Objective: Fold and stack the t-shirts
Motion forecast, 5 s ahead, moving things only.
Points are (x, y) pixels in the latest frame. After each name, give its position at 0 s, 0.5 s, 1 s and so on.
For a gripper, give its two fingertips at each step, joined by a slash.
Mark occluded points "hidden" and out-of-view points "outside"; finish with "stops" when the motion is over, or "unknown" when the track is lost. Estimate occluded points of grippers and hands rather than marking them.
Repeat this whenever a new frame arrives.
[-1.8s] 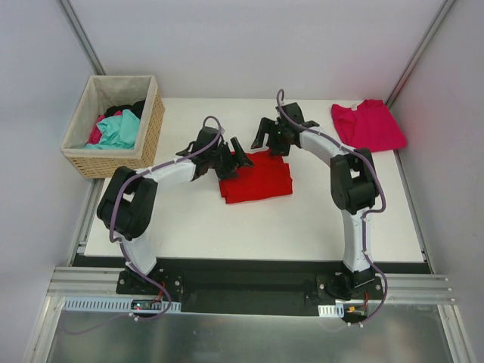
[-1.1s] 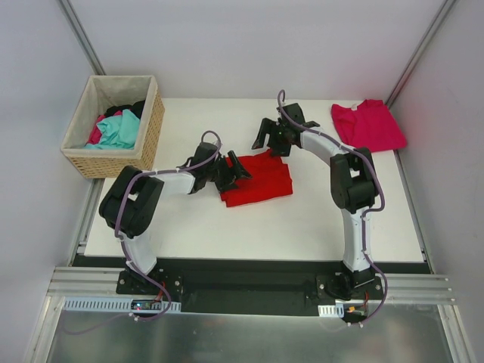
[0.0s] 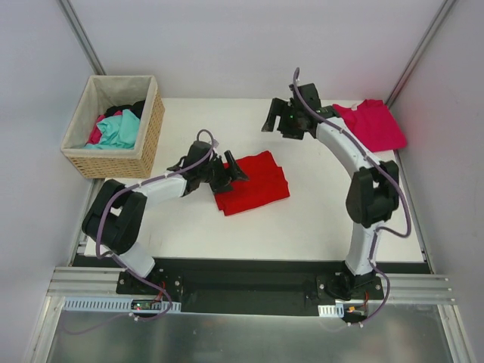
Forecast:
robot's left gripper: (235, 187)/(248, 178) (237, 163)/(252, 155) (227, 174)/(243, 166) (222, 178)/(237, 170) (221, 179)/(236, 171) (232, 163)/(247, 157) (232, 184)/(248, 177) (234, 189)/(249, 182) (236, 189)/(251, 182) (235, 202)/(250, 195) (237, 207)/(252, 200)
robot's right gripper: (263, 129)/(283, 135) (261, 160)/(283, 161) (255, 177)/(277, 176) (253, 193)/(275, 192) (253, 193)/(274, 191) (251, 172)/(274, 170) (256, 158)/(277, 158) (262, 153)/(283, 153) (264, 159)/(286, 158) (268, 161)/(290, 160) (265, 150)/(288, 149)

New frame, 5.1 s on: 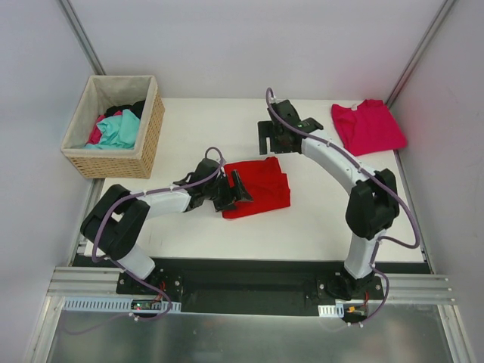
robot's left gripper: (238, 207)/(252, 199) (238, 207)/(252, 199) (238, 207)/(252, 200) (237, 206)/(251, 199) (232, 201)/(251, 194) (214, 186)/(231, 176) (212, 192)/(230, 182) (211, 193)/(229, 183) (209, 198)/(226, 188) stops
robot's right gripper: (265, 150)/(288, 149) (265, 167)/(287, 165) (265, 163)/(286, 162) (270, 150)/(292, 150) (330, 112)/(354, 120) (343, 123)/(365, 132) (362, 128)/(382, 139) (352, 133)/(372, 143) (328, 145)/(349, 151) (333, 127)/(355, 135) (336, 124)/(353, 136)

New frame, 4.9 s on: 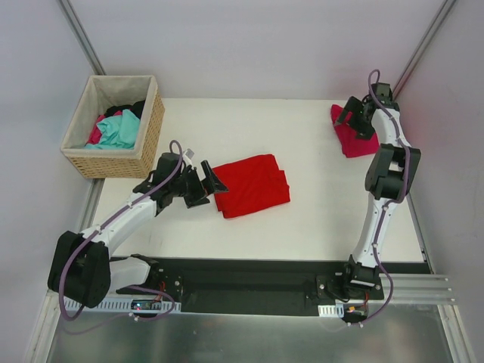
red folded t-shirt: (250, 186) (250, 186) (250, 186) (250, 186) (250, 186) (248, 187) (246, 189) (244, 191) (234, 195) (222, 197) (217, 193)
magenta folded t-shirt: (367, 129) (366, 129) (350, 139) (328, 154) (314, 165) stops
robot's left gripper: (210, 199)/(227, 189) (211, 200)/(228, 189) (210, 200)/(227, 189) (206, 205)/(222, 194) (200, 213)/(216, 203) (197, 215)/(213, 205) (221, 198)/(236, 188) (236, 208)/(249, 198) (221, 219)/(235, 208) (201, 217)/(216, 204) (203, 210)/(219, 200)
robot's right gripper: (336, 124)/(354, 136) (331, 127)/(346, 141) (319, 133)/(334, 147) (294, 155)/(311, 168) (275, 167)/(293, 178) (277, 149)/(299, 159) (279, 145)/(303, 152) (284, 151)/(309, 157) (285, 153)/(309, 159) (280, 158)/(305, 163) (280, 159)/(305, 164)

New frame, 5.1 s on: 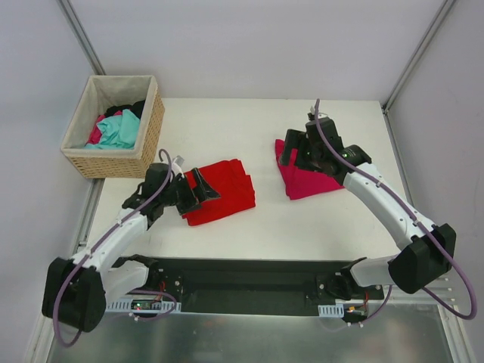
robot's left gripper: (202, 205)/(219, 195) (189, 221)/(206, 208) (182, 233)/(199, 219) (186, 222)/(201, 207) (188, 221)/(194, 215) (191, 221)/(192, 220) stops
robot's right gripper: (280, 159)/(305, 164) (279, 159)/(304, 164) (279, 159)/(304, 163) (283, 159)/(308, 164) (279, 161)/(304, 166) (245, 157)/(266, 160) (232, 164)/(249, 169) (226, 162)/(242, 167) (228, 159)/(243, 165) (231, 154)/(245, 162) (228, 154)/(241, 162)

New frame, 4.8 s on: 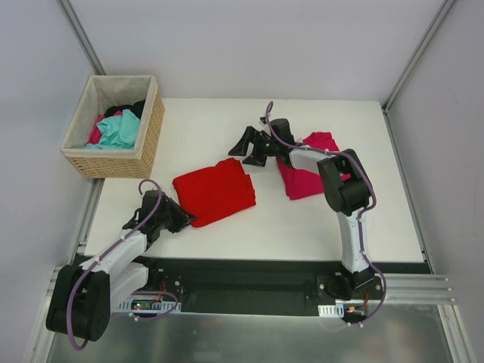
red folded t-shirt: (215, 193) (215, 193) (215, 193) (215, 193) (215, 193) (214, 193) (214, 192) (217, 185) (237, 173) (263, 160) (287, 148)
robot's left gripper: (192, 221)/(193, 220) (192, 221)/(193, 220) (192, 221)/(193, 220) (192, 221)/(193, 220) (192, 221)/(193, 220) (192, 221)/(193, 220) (193, 219)/(194, 218) (194, 203)/(195, 202) (198, 188)/(199, 187) (224, 173)/(225, 172) (264, 163)/(265, 162)
robot's right gripper: (229, 153)/(242, 161) (226, 155)/(239, 163) (233, 155)/(245, 163) (226, 159)/(239, 167) (231, 162)/(236, 166) (231, 167)/(231, 167) (233, 167)/(233, 167) (235, 154)/(235, 154) (241, 152)/(241, 152) (275, 126)/(275, 126) (301, 119)/(301, 119)

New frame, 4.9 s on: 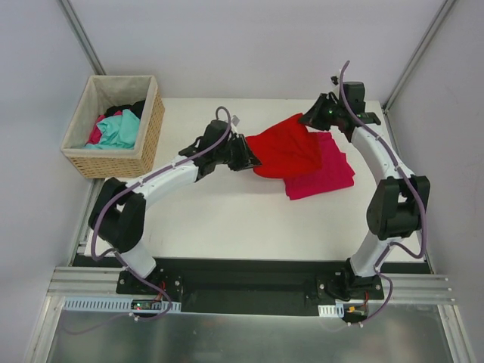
red folded t-shirt: (286, 148) (299, 143) (311, 139) (317, 144) (315, 156) (319, 160) (321, 156) (326, 154) (329, 158) (325, 170) (327, 170)
robot's left gripper: (259, 164)/(261, 163) (279, 154)/(280, 153) (288, 151)/(289, 150) (293, 155)/(294, 154) (288, 174)/(289, 173) (300, 178)/(301, 178) (305, 166)/(306, 165) (311, 166)/(312, 166) (316, 179)/(318, 179) (306, 195)/(307, 195) (304, 198)/(323, 196)
robot's right gripper: (300, 120)/(300, 120) (318, 113)/(318, 113) (330, 110)/(330, 110) (335, 112)/(335, 112) (331, 133)/(331, 133) (333, 134)/(333, 134) (330, 130)/(330, 130) (330, 126)/(330, 126) (329, 129)/(329, 129) (326, 142)/(326, 142) (322, 130)/(337, 142)

